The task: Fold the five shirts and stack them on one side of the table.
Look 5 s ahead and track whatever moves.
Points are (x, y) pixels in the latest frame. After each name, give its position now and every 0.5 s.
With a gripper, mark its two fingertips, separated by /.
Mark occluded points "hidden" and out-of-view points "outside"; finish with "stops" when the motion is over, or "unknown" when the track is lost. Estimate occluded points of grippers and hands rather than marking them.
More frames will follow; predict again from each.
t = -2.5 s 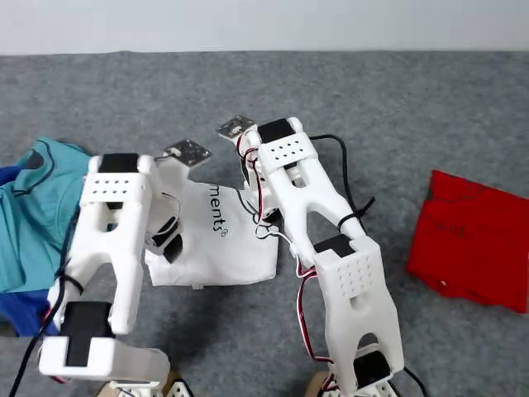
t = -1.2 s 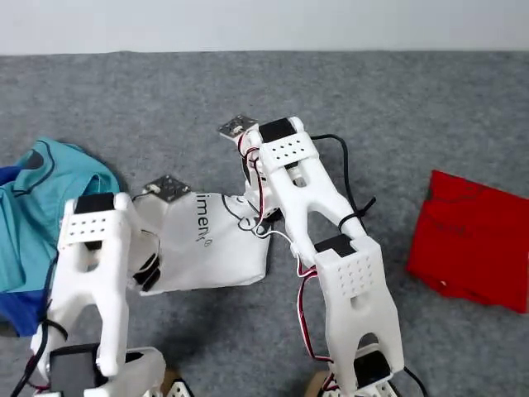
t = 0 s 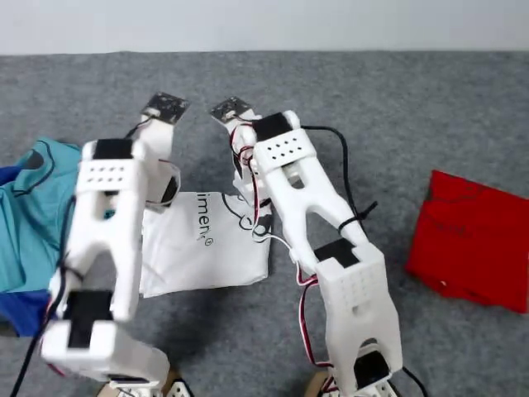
left gripper: (149, 208)/(156, 211) (162, 204)/(169, 207) (146, 190)/(154, 193) (139, 189)/(146, 192) (132, 189)/(139, 191) (161, 218)/(167, 221) (161, 221)/(168, 224) (130, 213)/(137, 216) (44, 230)/(52, 230) (24, 239)/(32, 239) (21, 244)/(30, 244)
right gripper: (250, 206)/(257, 203) (252, 217)/(259, 213) (253, 217)/(260, 213) (253, 217)/(260, 214) (254, 218)/(260, 214) (256, 208)/(263, 205) (259, 204)/(266, 201) (262, 205)/(269, 202) (260, 213)/(272, 209) (242, 231)/(254, 226) (231, 244)/(242, 238)

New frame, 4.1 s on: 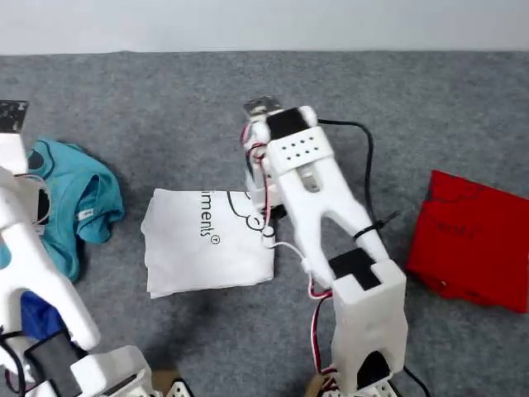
white printed shirt: (208, 241) (209, 241) (215, 240) (231, 238) (276, 217) (292, 193) (292, 193) (292, 193) (292, 193) (290, 195) (283, 200)
left gripper: (26, 233)/(35, 233) (23, 240)/(32, 240) (21, 244)/(30, 244) (21, 244)/(30, 244) (22, 244)/(30, 244) (22, 246)/(31, 246) (24, 247)/(32, 247) (24, 247)/(32, 247) (24, 247)/(32, 247) (24, 247)/(32, 247) (29, 251)/(37, 252)
right gripper: (260, 215)/(273, 211) (237, 235)/(250, 229) (238, 241)/(249, 235) (272, 226)/(281, 222) (326, 199)/(333, 194) (333, 175)/(341, 168) (288, 198)/(298, 192) (250, 222)/(259, 214) (255, 220)/(264, 213) (257, 213)/(265, 207) (251, 217)/(259, 210)

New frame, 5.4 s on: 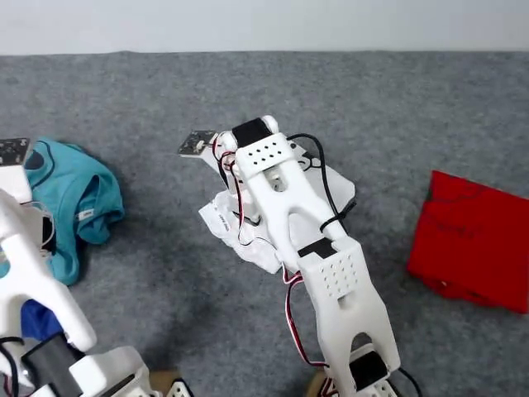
white printed shirt: (278, 203) (278, 203) (267, 204) (266, 204) (267, 204) (268, 205) (269, 206) (269, 206) (269, 205) (268, 205) (278, 204)
left gripper: (32, 255)/(41, 256) (31, 253)/(40, 254) (31, 253)/(40, 254) (31, 253)/(40, 254) (31, 253)/(39, 254) (31, 252)/(39, 253) (31, 252)/(39, 253) (35, 246)/(43, 247) (39, 246)/(47, 247) (43, 245)/(51, 247) (46, 245)/(55, 246)
right gripper: (246, 219)/(255, 213) (246, 214)/(254, 208) (220, 214)/(228, 206) (221, 213)/(229, 206) (237, 207)/(245, 200) (248, 214)/(256, 207) (258, 231)/(267, 225) (269, 201)/(288, 194) (269, 195)/(284, 191) (269, 189)/(281, 188) (280, 183)/(288, 186)

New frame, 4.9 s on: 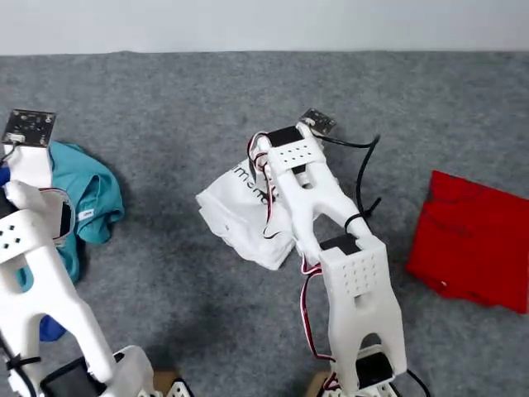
white printed shirt: (267, 204) (322, 205) (376, 206) (431, 207) (451, 212) (465, 221) (473, 225) (472, 225) stops
right gripper: (269, 184)/(278, 186) (323, 183)/(331, 185) (376, 181)/(384, 184) (430, 180)/(436, 183) (455, 189)/(462, 192) (483, 201)/(490, 205) (484, 208)/(493, 212) (461, 206)/(470, 209) (474, 204)/(482, 208) (488, 203)/(495, 207) (490, 199)/(497, 202)

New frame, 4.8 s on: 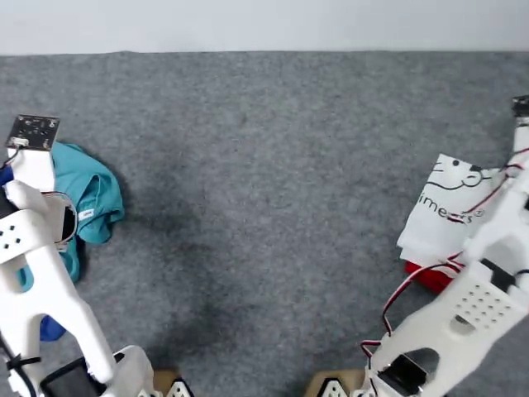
teal shirt: (51, 215) (51, 215) (51, 215) (51, 215) (51, 215) (51, 215) (51, 215) (51, 215) (51, 215) (51, 215) (78, 197)
left gripper: (48, 248)/(56, 250) (49, 250)/(57, 252) (50, 252)/(59, 254) (52, 253)/(60, 255) (52, 254)/(60, 256) (52, 255)/(60, 256) (50, 254)/(58, 256) (47, 253)/(55, 254) (38, 248)/(50, 250) (8, 234)/(29, 229) (34, 214)/(53, 211)
right gripper: (496, 203)/(503, 206) (481, 194)/(488, 196) (466, 185)/(473, 187) (475, 188)/(482, 189) (511, 208)/(518, 211) (510, 232)/(517, 236) (502, 239)/(509, 242) (489, 233)/(497, 236) (448, 225)/(456, 227) (410, 230)/(419, 231) (403, 232)/(413, 232)

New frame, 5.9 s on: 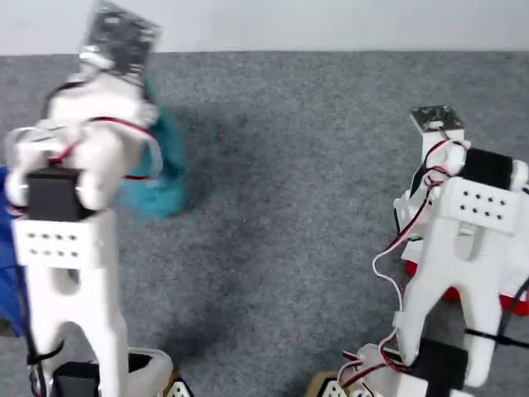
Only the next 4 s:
teal shirt: (139, 156) (192, 201) (200, 223) (184, 229) stops
left gripper: (106, 178)/(117, 181) (110, 210)/(119, 214) (91, 229)/(99, 232) (63, 236)/(72, 239) (54, 238)/(68, 241) (40, 242)/(56, 242) (40, 243)/(56, 243) (39, 247)/(56, 247) (39, 259)/(55, 259)
right gripper: (405, 231)/(416, 230) (394, 243)/(408, 241) (372, 248)/(387, 244) (334, 245)/(350, 237) (271, 235)/(289, 223) (244, 227)/(262, 215) (249, 199)/(266, 188) (250, 194)/(266, 184) (241, 207)/(255, 196)

